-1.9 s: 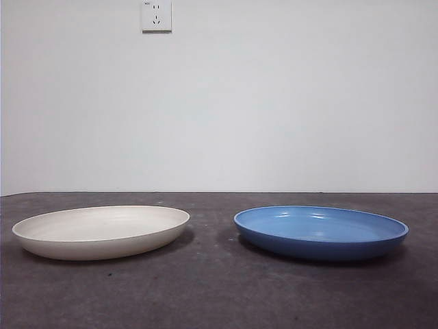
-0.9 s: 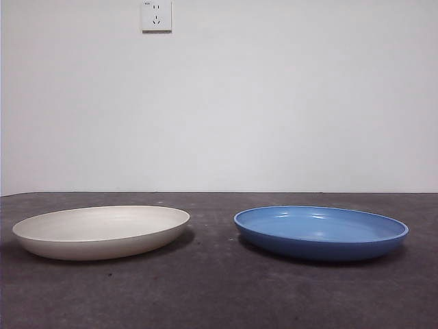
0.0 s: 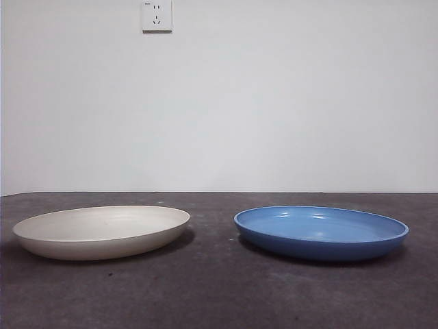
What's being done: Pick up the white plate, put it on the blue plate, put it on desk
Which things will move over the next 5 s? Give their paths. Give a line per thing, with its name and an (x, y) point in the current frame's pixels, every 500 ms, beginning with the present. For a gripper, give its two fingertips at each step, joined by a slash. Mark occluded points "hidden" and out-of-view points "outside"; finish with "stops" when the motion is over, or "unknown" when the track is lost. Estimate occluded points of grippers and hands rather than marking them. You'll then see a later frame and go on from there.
white plate: (101, 232) (101, 232) (101, 232) (101, 232) (101, 232) (101, 232) (101, 232) (101, 232) (106, 233) (107, 226) (136, 161)
left gripper: outside outside outside (2, 107)/(48, 89) (14, 172)/(68, 158) (21, 207)/(75, 199) (23, 221)/(77, 214) (22, 230)/(73, 224) (39, 226)/(55, 228) (42, 213)/(51, 217) (68, 152)/(77, 154)

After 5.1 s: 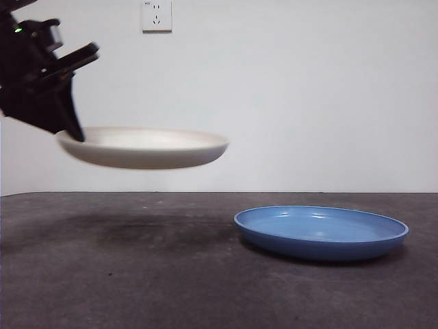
white plate: (142, 147) (221, 131) (288, 155) (309, 202) (319, 221) stops
left gripper: (73, 139)/(83, 141) (148, 127)/(156, 124) (212, 150)/(219, 148) (230, 192)/(237, 191) (235, 207)/(251, 205) (225, 202)/(268, 190) outside (96, 41)/(124, 0) (92, 60)/(121, 0) stops
right gripper: outside outside outside outside outside outside outside outside outside (405, 86)/(437, 108) (381, 143)/(431, 163)

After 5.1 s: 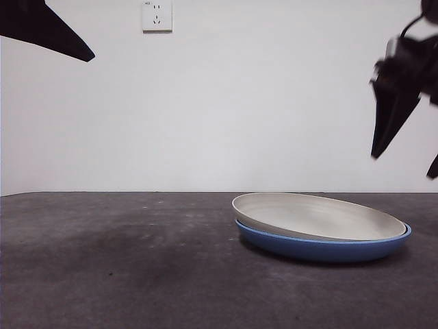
white plate: (319, 221) (319, 221) (319, 221) (320, 222) (319, 220) (316, 216) (287, 166) (237, 161) (222, 208) (218, 218) (218, 221)
blue plate: (323, 234) (323, 234) (323, 234) (323, 234) (323, 232) (320, 229) (290, 177) (239, 174) (224, 221) (221, 231) (220, 232)
right gripper: (374, 158)/(429, 178) (369, 207)/(417, 222) (372, 219)/(405, 225) (384, 226)/(400, 225) (387, 220)/(397, 218) (383, 207)/(392, 205) (355, 162)/(364, 160) (306, 161)/(315, 160) (293, 208)/(301, 208) (289, 219)/(297, 219) (280, 187)/(304, 196)

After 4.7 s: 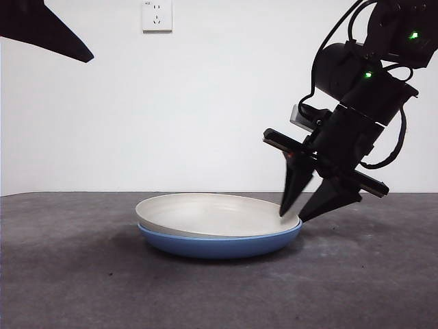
left gripper: (92, 60)/(121, 0) (89, 62)/(121, 0) (89, 62)/(121, 0) (89, 62)/(121, 0) (89, 62)/(121, 0) (91, 58)/(122, 1) (103, 36)/(109, 28) (103, 36)/(109, 28) (92, 6)/(97, 5) outside outside
right gripper: (281, 216)/(300, 220) (279, 168)/(307, 181) (325, 77)/(355, 96) (365, 15)/(395, 35) (375, 0)/(406, 16) (380, 0)/(407, 15) (401, 0)/(409, 3) stops

